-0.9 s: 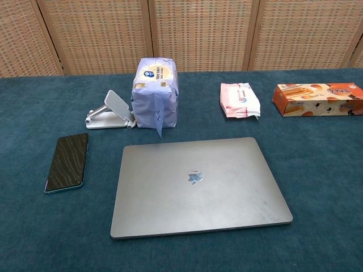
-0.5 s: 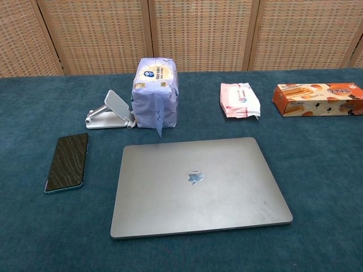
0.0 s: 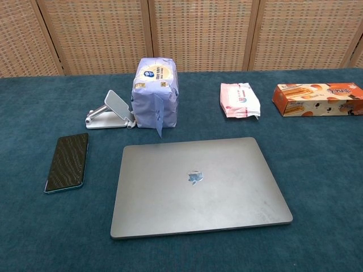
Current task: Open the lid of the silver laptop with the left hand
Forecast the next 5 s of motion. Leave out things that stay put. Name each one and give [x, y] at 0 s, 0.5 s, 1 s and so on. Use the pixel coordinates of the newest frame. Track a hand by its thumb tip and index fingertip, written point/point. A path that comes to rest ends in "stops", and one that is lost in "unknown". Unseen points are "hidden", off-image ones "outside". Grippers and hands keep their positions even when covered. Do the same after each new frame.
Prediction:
silver laptop: [197, 186] [197, 186] [197, 186] [197, 186] [197, 186] [197, 186] [198, 186] [198, 183] [198, 174] [196, 161] [194, 152]
left hand: outside [19, 144]/[48, 64] [103, 173]/[148, 94] [169, 216]/[221, 142] [191, 236]/[238, 166] [201, 241]/[245, 174] [208, 235]/[249, 171] [213, 231]/[250, 171] [214, 212]/[248, 164] [211, 186]/[245, 141] [210, 153]/[242, 112]

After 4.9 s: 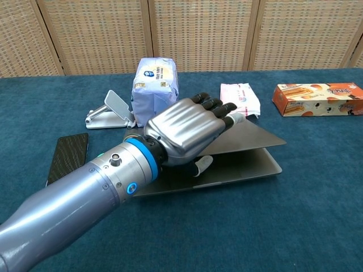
silver laptop: [195, 152] [194, 152] [193, 151] [192, 148] [191, 146] [191, 145] [191, 141] [190, 131] [189, 123] [187, 119] [187, 118]
left hand: [211, 159]/[243, 118] [206, 132]/[234, 90] [200, 120]/[227, 78] [196, 113]/[224, 70] [196, 108]/[224, 64] [195, 104]/[222, 62] [192, 97]/[219, 54] [186, 79]/[211, 35] [173, 64]/[194, 20] [159, 58]/[177, 15] [154, 50]/[169, 7]
right hand: outside outside outside [326, 163]/[302, 135] [296, 182]/[273, 156] [274, 196]/[252, 172] [265, 202]/[244, 178] stops

